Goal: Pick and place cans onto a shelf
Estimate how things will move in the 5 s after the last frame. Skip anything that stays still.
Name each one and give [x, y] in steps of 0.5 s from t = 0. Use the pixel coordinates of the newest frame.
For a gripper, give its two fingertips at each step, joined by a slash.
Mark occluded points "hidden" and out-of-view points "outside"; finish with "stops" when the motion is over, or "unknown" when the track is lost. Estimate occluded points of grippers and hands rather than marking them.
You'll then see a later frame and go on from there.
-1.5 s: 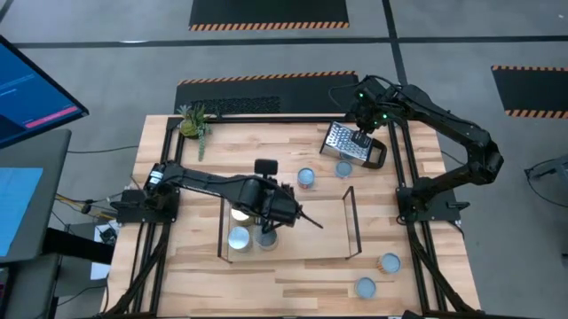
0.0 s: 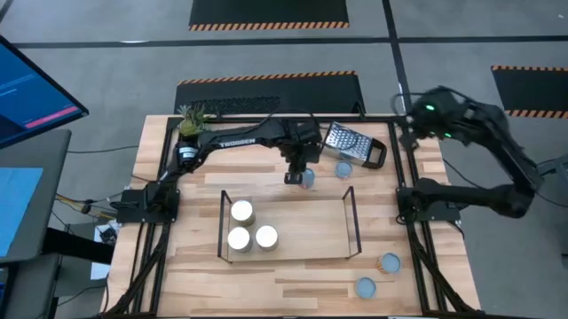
small can with red label: [305, 178] hidden hidden hidden hidden hidden hidden hidden hidden [299, 214] [299, 214]
robot's left gripper: [306, 166]/[305, 171] [314, 180]/[313, 184] [312, 177]/[311, 181] [309, 180]/[308, 184] [304, 184]/[304, 185] [304, 184]/[304, 184] [296, 211]/[296, 211] [297, 218]/[297, 220] [294, 209]/[294, 213] [277, 173]/[276, 177] [240, 154]/[241, 158]
robot's right gripper: [411, 125]/[412, 124] [426, 139]/[428, 138] [432, 142]/[434, 141] [432, 142]/[434, 141] [432, 142]/[434, 141] [432, 142]/[434, 141] [432, 142]/[434, 141] [432, 142]/[434, 141] [429, 145]/[431, 144] [416, 175]/[416, 175] [407, 196]/[407, 195]

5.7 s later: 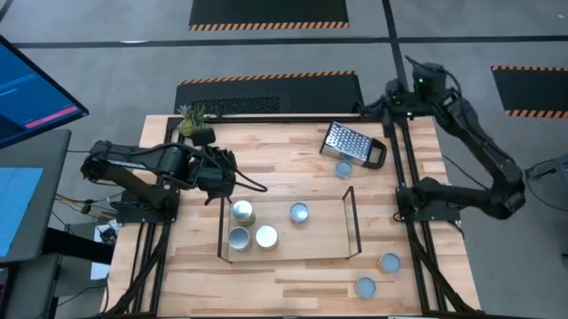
robot's right gripper: [358, 110]/[358, 109] [356, 178]/[355, 177] [380, 221]/[380, 219] [389, 234]/[389, 233] [389, 236]/[389, 235] [390, 232]/[390, 230] [391, 249]/[392, 242] [391, 257]/[391, 246] [389, 256]/[390, 247] [383, 251]/[383, 251] [398, 233]/[398, 233]

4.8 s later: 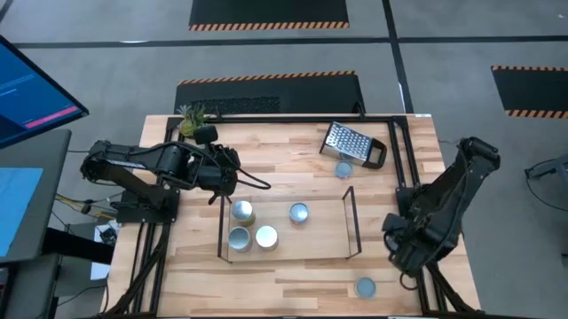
small can with orange label: hidden hidden [331, 242] [320, 240] [306, 238] hidden hidden [303, 237] stops
robot's right gripper: [402, 233]/[402, 233] [392, 240]/[392, 240] [347, 235]/[347, 235] [311, 234]/[311, 234] [303, 231]/[303, 231] [302, 229]/[302, 223] [318, 227]/[318, 223] [319, 232]/[319, 228] [314, 236]/[314, 231] [313, 235]/[313, 231] [325, 188]/[325, 184]

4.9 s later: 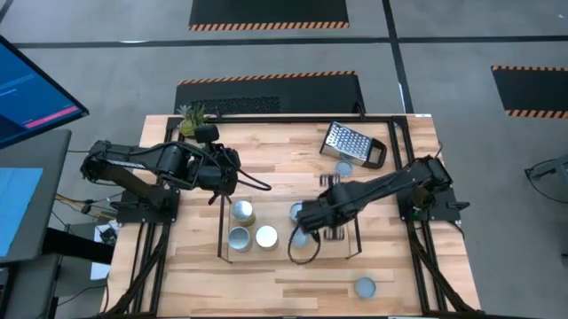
robot's right gripper: [328, 206]/[328, 201] [354, 125]/[357, 122] [347, 144]/[350, 142] [340, 159]/[343, 157] [338, 166]/[341, 164] [340, 171]/[343, 168] [338, 172]/[341, 169] [337, 170]/[339, 167] [333, 174]/[340, 167] [333, 173]/[340, 168] [337, 178]/[342, 173]

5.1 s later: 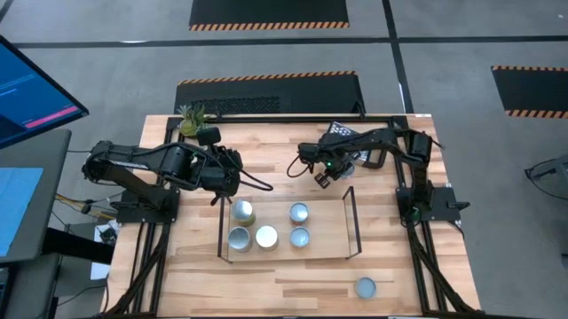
robot's right gripper: [338, 176]/[341, 173] [334, 170]/[334, 170] [326, 203]/[326, 203] [330, 223]/[330, 223] [328, 246]/[328, 246] [327, 253]/[327, 251] [325, 250]/[325, 246] [331, 248]/[331, 244] [332, 249]/[332, 246] [331, 247]/[331, 246] [328, 242]/[328, 241]

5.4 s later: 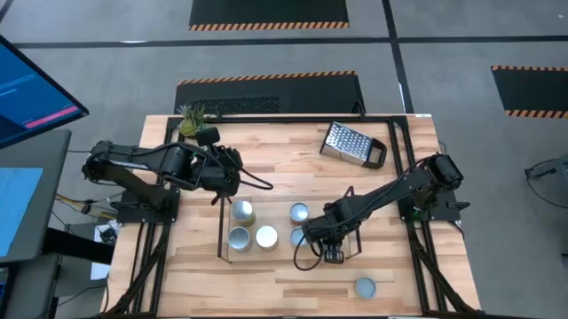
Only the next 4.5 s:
robot's right gripper: [328, 241]/[328, 240] [327, 238]/[327, 236] [328, 235]/[328, 234] [330, 234]/[330, 233] [348, 234]/[347, 233] [372, 262]/[372, 259] [375, 297]/[376, 289] [369, 283]/[374, 271] [368, 281]/[372, 271] [382, 281]/[382, 281]

